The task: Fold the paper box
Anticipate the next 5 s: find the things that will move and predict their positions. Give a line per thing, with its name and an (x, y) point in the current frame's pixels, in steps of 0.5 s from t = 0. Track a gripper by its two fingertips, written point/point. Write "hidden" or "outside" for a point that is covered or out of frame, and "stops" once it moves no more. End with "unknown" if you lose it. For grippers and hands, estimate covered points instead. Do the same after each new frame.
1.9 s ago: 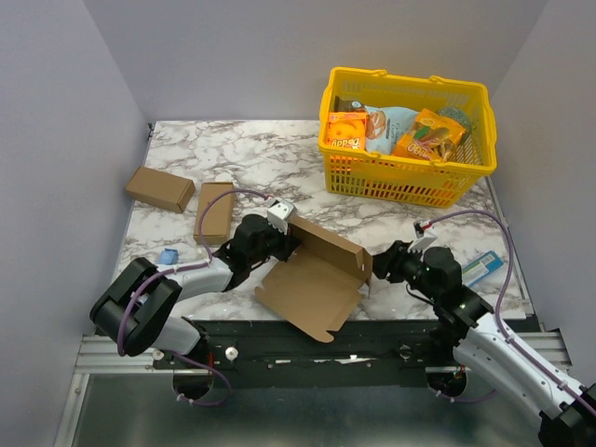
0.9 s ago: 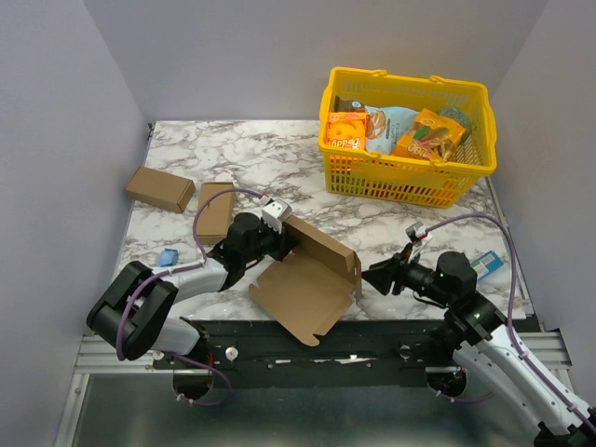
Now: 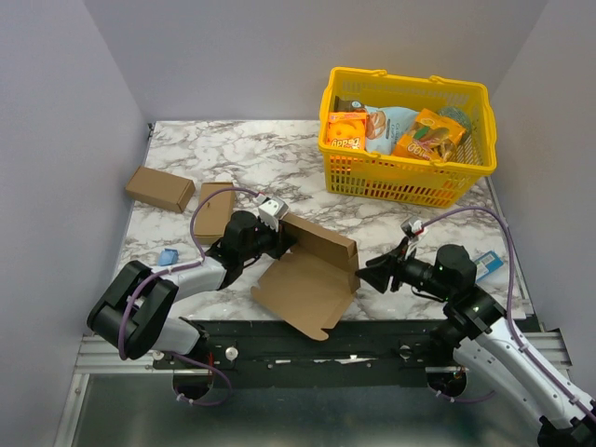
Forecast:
brown cardboard box with lid: (308, 270) (307, 267) (308, 264) (310, 261) (312, 260) (319, 257) (326, 255) (330, 254) stops
robot's right gripper: (357, 271)/(365, 263) (353, 264)/(362, 257) (347, 255)/(359, 249) (346, 245)/(361, 239) (343, 242)/(361, 235) (351, 235)/(366, 232) (358, 231)/(367, 230) (364, 227)/(366, 227) (363, 226)/(371, 227) (362, 227)/(374, 228) (361, 225)/(371, 225)

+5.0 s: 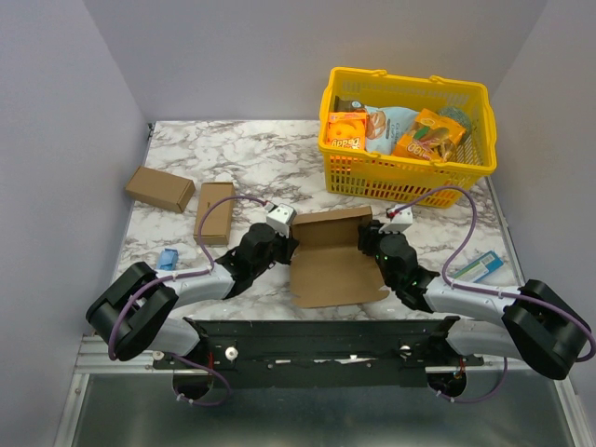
brown cardboard box with lid: (334, 255) (335, 256) (334, 253) (332, 248) (327, 245) (324, 252) (320, 263) (319, 268) (319, 268) (319, 267) (317, 261)
robot's left gripper: (298, 241)/(298, 241) (297, 241)/(297, 241) (294, 236)/(294, 236) (291, 228)/(291, 228) (289, 227)/(289, 227) (281, 231)/(281, 231) (278, 235)/(278, 235) (296, 246)/(296, 246) (299, 247)/(299, 247) (295, 241)/(309, 251) (281, 184)/(309, 195)
robot's right gripper: (361, 225)/(371, 225) (368, 227)/(369, 227) (370, 228)/(371, 228) (371, 224)/(371, 224) (371, 226)/(371, 226) (359, 228)/(379, 230) (353, 231)/(375, 229) (336, 231)/(356, 219) (334, 244)/(348, 234) (347, 242)/(347, 242) (345, 249)/(345, 249)

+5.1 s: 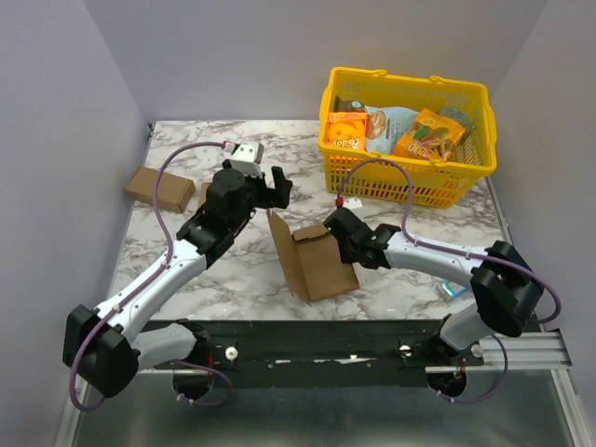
brown cardboard box with lid: (317, 260) (326, 258) (326, 258) (325, 257) (324, 251) (325, 240) (322, 260) (320, 264) (317, 266) (312, 266) (310, 266)
robot's left gripper: (260, 176)/(291, 181) (227, 208)/(256, 204) (236, 238)/(262, 234) (247, 197)/(274, 195) (246, 183)/(275, 185) (260, 171)/(284, 184) (284, 198)/(300, 216) (295, 211)/(306, 225) (301, 220)/(305, 224) (300, 217)/(300, 217) (296, 210)/(296, 210)
robot's right gripper: (348, 252)/(348, 252) (341, 252)/(364, 251) (357, 246)/(378, 247) (344, 259)/(358, 258) (353, 244)/(353, 244) (353, 212)/(353, 212) (347, 227)/(347, 227) (349, 228)/(349, 228) (350, 228)/(350, 228) (348, 228)/(348, 228) (345, 224)/(345, 224)

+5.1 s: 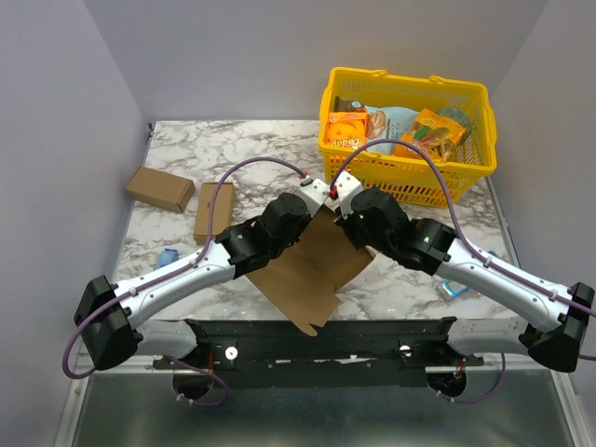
brown cardboard box with lid: (310, 265) (310, 265) (314, 265) (322, 265) (332, 254) stops
robot's left gripper: (296, 209)/(296, 209) (296, 210)/(297, 211) (274, 202)/(301, 221) (248, 172)/(281, 181) (234, 241)/(263, 240) (262, 242)/(288, 241) (303, 219)/(325, 222) (264, 173)/(291, 175) (242, 211)/(268, 215) (268, 241)/(292, 249) (274, 239)/(288, 245)
robot's right gripper: (345, 224)/(345, 224) (345, 224)/(345, 224) (348, 240)/(348, 240) (356, 255)/(356, 255) (349, 247)/(372, 248) (371, 256)/(395, 258) (343, 289)/(364, 288) (353, 254)/(378, 255) (363, 220)/(384, 215) (360, 216)/(374, 209) (359, 217)/(369, 211)

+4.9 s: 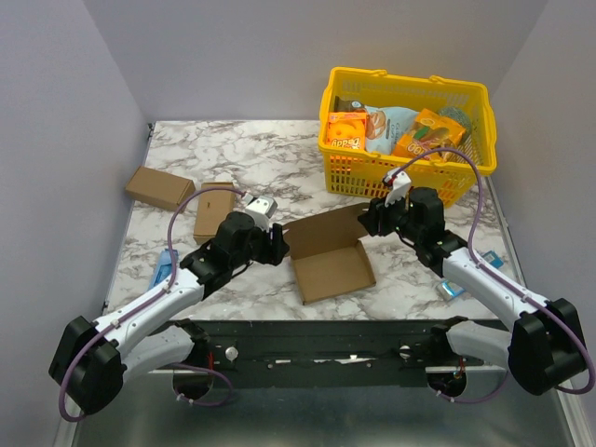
brown cardboard box with lid: (329, 252) (326, 251) (324, 237) (343, 242) (347, 253) (342, 265) (341, 265) (338, 260) (334, 249) (334, 245) (331, 244)
robot's left gripper: (272, 240)/(288, 246) (282, 235)/(289, 238) (291, 239)/(291, 239) (304, 243)/(304, 243) (299, 251)/(299, 251) (296, 256)/(296, 256) (294, 254)/(294, 254) (290, 246)/(290, 246) (294, 227)/(294, 227) (295, 218)/(295, 218) (293, 210)/(301, 212)
robot's right gripper: (359, 217)/(370, 211) (361, 216)/(365, 214) (359, 218)/(370, 212) (364, 215)/(380, 200) (370, 218)/(382, 202) (373, 213)/(386, 198) (372, 216)/(378, 207) (374, 213)/(374, 213) (373, 209)/(373, 209) (372, 217)/(372, 217) (372, 220)/(372, 220)

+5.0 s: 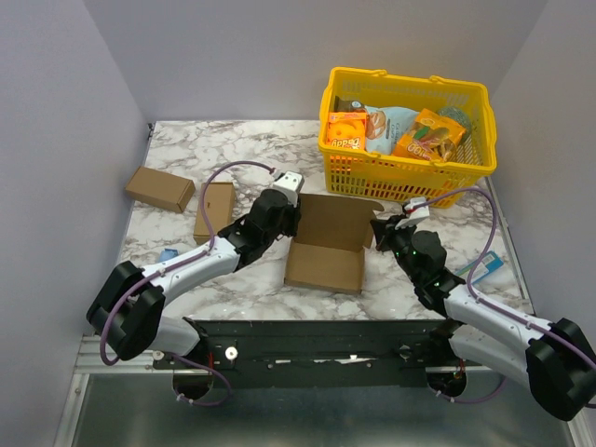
brown cardboard box with lid: (331, 244) (331, 243) (331, 242) (335, 237) (341, 231) (341, 234) (339, 237) (341, 237) (345, 247) (346, 250) (346, 255)
robot's left gripper: (295, 212)/(300, 214) (290, 211)/(300, 215) (296, 216)/(296, 216) (303, 212)/(303, 212) (308, 206)/(308, 206) (310, 209)/(310, 209) (308, 216)/(308, 216) (307, 226)/(307, 226) (308, 233)/(308, 233) (311, 237)/(311, 237) (310, 241)/(310, 241)
robot's right gripper: (372, 219)/(372, 219) (371, 220)/(371, 220) (371, 219)/(371, 219) (375, 216)/(375, 216) (378, 205)/(378, 205) (379, 211)/(379, 211) (378, 219)/(378, 219) (376, 228)/(376, 228) (370, 240)/(380, 243) (360, 256)/(380, 258) (351, 273)/(366, 262)

